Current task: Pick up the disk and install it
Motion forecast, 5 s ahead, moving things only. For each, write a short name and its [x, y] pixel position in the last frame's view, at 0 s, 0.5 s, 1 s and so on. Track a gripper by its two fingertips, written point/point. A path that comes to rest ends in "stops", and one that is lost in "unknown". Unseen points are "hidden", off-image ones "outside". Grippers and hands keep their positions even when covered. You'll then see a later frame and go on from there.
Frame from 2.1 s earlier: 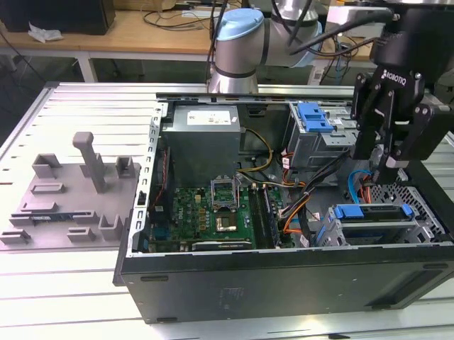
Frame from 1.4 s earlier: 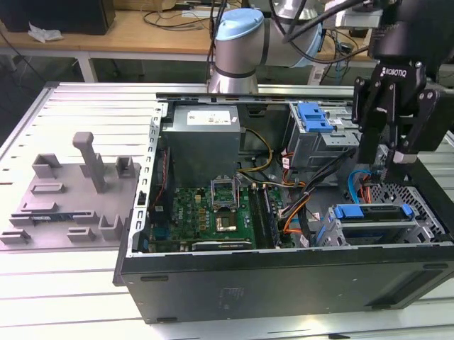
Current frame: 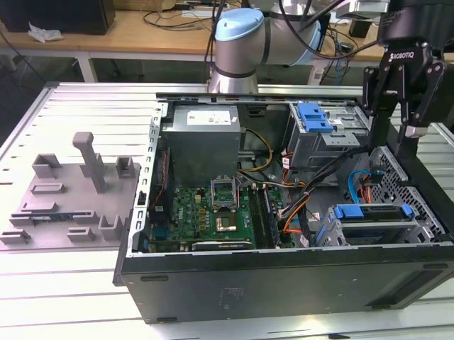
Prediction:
gripper: [378, 145]/[404, 156] [375, 147]/[398, 158] [369, 146]/[391, 155] [367, 143]/[381, 149] [368, 141]/[380, 144] [376, 143]/[388, 148] [377, 145]/[388, 149] [375, 147]/[385, 152] [377, 150]/[387, 155] [376, 152]/[386, 157] [376, 154]/[386, 159]

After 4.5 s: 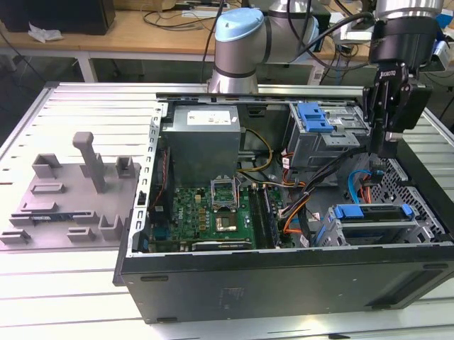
gripper: [376, 152]/[386, 157] [376, 154]/[386, 159] [376, 157]/[387, 162] [375, 159]/[385, 164] [375, 161]/[384, 166] [378, 165]/[383, 167] [379, 166]/[384, 168] [378, 165]/[384, 167] [378, 165]/[383, 167] stops

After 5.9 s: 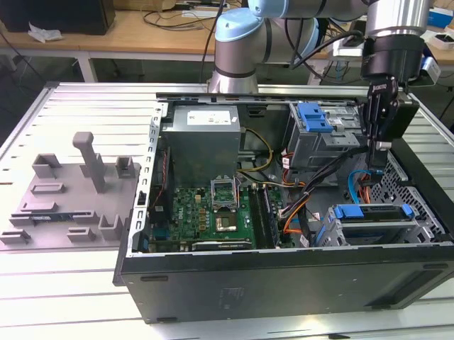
gripper: [376, 165]/[378, 165] [376, 166]/[378, 167] [378, 169]/[380, 170] [380, 171]/[382, 172] [382, 171]/[384, 173] [383, 173]/[385, 175] [386, 177]/[388, 179] [388, 184]/[390, 186] [388, 182]/[390, 184] [388, 182]/[390, 185] [385, 177]/[387, 180]

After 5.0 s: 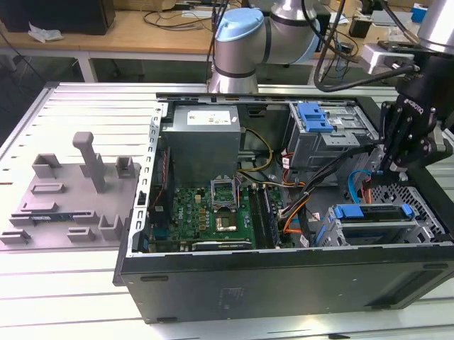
black SATA power connector: [371, 185] [371, 185] [371, 185] [372, 186] [372, 186] [372, 186] [372, 186] [372, 186] [373, 186] [383, 190] [391, 194]
gripper: [385, 177]/[387, 180] [386, 180]/[388, 183] [387, 181]/[389, 185] [388, 183]/[390, 186] [388, 183]/[390, 186] [386, 181]/[388, 184] [387, 181]/[389, 185] [387, 182]/[389, 185] [389, 183]/[391, 187] [391, 187]/[393, 190] [394, 192]/[396, 196]

